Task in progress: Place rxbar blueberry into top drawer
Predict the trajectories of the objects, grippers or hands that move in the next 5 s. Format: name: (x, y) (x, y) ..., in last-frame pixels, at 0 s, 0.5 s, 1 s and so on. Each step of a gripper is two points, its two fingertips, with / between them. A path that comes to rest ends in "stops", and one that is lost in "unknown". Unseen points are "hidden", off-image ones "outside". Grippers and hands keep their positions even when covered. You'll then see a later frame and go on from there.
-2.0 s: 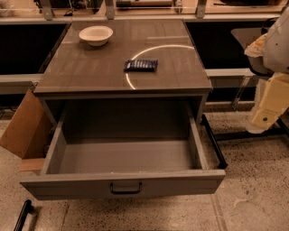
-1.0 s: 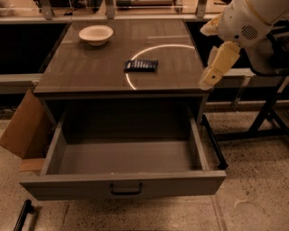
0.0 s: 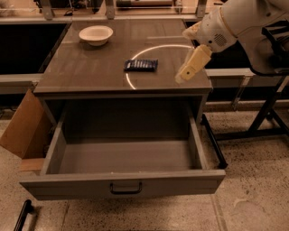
robot gripper: (179, 80)/(184, 34) (167, 76)/(177, 35) (155, 71)/(171, 36) (148, 71)/(162, 39) (143, 71)/(156, 42) (141, 72)/(154, 44) (138, 74)/(151, 46) (136, 75)/(147, 49) (134, 76)/(143, 52) (136, 70)/(139, 57) (137, 67)/(136, 57)

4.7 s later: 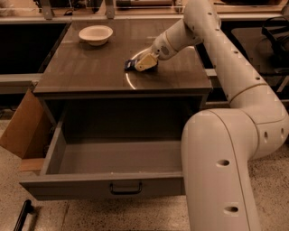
dark blue snack bar: (141, 66) (141, 62) (142, 54) (137, 66) (136, 75) (136, 98) (135, 118) (140, 127) (140, 134) stops
robot gripper: (137, 68)/(138, 59) (137, 64)/(138, 54) (137, 57)/(141, 44) (132, 70)/(135, 56) (131, 79)/(134, 65) (130, 103)/(133, 88) (130, 123)/(134, 108) (134, 132)/(138, 118) (135, 139)/(139, 125) stops

